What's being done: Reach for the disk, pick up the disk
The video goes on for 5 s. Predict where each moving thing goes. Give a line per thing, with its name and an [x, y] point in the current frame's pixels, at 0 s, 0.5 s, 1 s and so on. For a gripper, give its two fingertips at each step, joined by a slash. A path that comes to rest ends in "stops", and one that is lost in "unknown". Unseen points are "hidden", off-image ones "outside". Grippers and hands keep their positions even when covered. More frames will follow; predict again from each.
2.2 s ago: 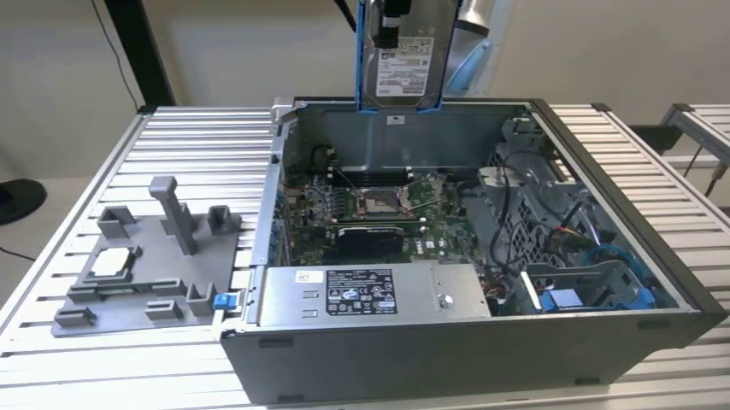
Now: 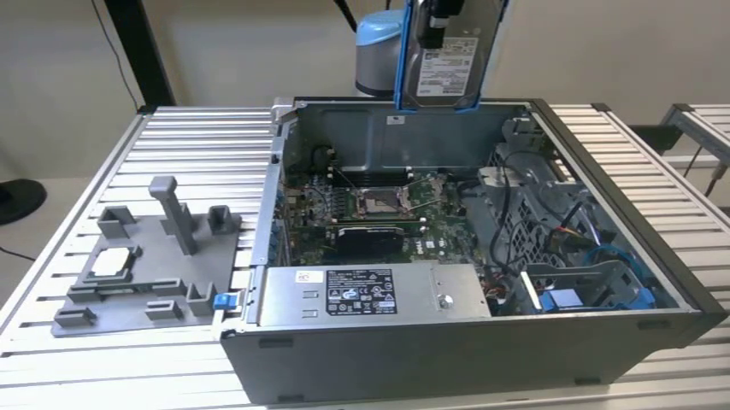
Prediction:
hard disk in blue caddy: [449, 44] [454, 44] [459, 44] [464, 43] [466, 43] stops
black robot gripper: [431, 46]/[429, 38] [436, 46]/[434, 38] [441, 46]/[439, 38] [446, 46]/[444, 38] [449, 46]/[446, 38] [450, 46]/[446, 38] stops

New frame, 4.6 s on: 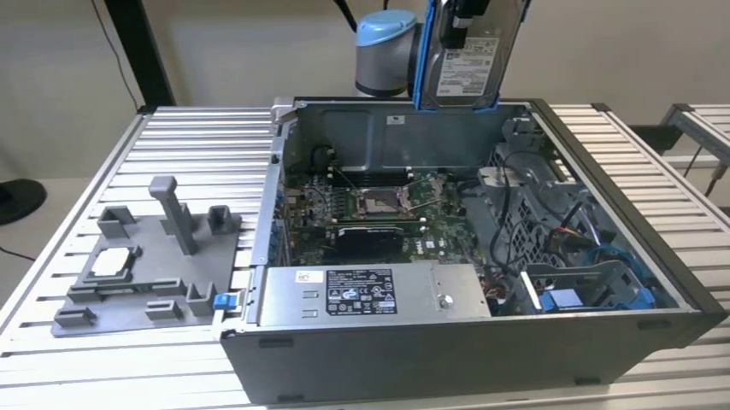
hard disk in blue caddy: [470, 43] [472, 45] [475, 48] [478, 51] [481, 55] [484, 58] [487, 62] [491, 66] [494, 69] [498, 73] [502, 77]
black robot gripper: [453, 47]/[449, 39] [455, 48]/[452, 40] [457, 50]/[454, 42] [460, 54]/[457, 45] [463, 57]/[460, 49] [466, 61]/[462, 52] [469, 64]/[466, 55] [473, 68]/[469, 59] [476, 72]/[472, 63] [480, 76]/[475, 66] [484, 80]/[479, 71]

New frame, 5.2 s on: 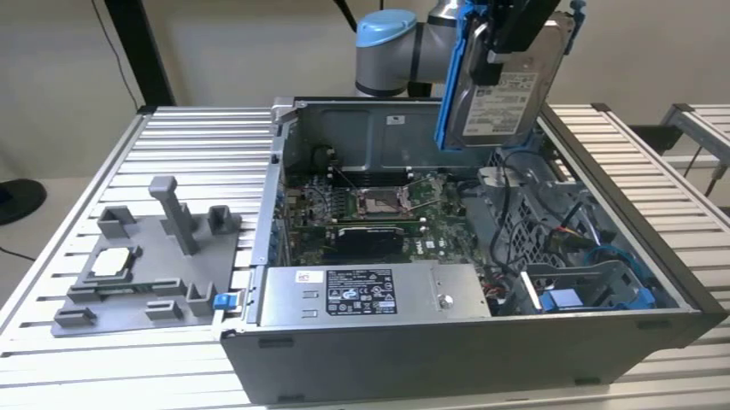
hard disk in blue caddy: [504, 80] [510, 85] [517, 90] [525, 96] [537, 101] [550, 107] [563, 112] [575, 119] [588, 127] [599, 137] [609, 148]
black robot gripper: [486, 82]/[481, 73] [492, 88]/[487, 78] [498, 94]/[493, 84] [505, 100]/[500, 90] [517, 106]/[511, 96] [529, 112]/[523, 101] [542, 118]/[535, 106] [553, 125]/[545, 113] [565, 133]/[557, 122] [575, 144]/[567, 133] [585, 158]/[576, 145]

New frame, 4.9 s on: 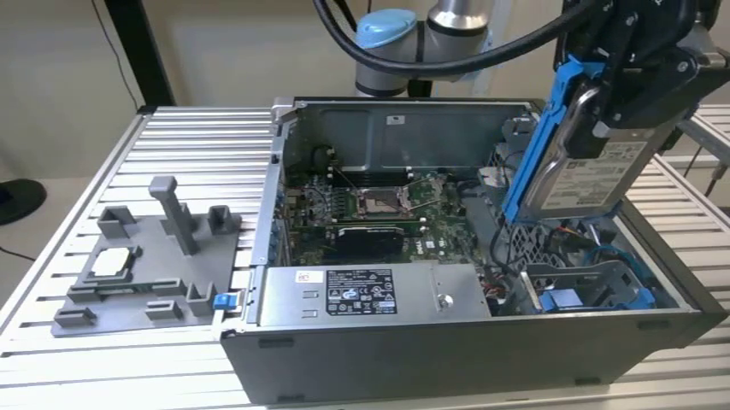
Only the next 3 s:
hard disk in blue caddy: [607, 146] [618, 159] [629, 169] [639, 175] [650, 181] [660, 187] [666, 190]
black robot gripper: [583, 155]/[574, 142] [594, 168]/[584, 155] [605, 179]/[594, 165] [617, 186]/[606, 172] [629, 192]/[618, 178] [642, 199]/[629, 184] [649, 203]/[636, 188]

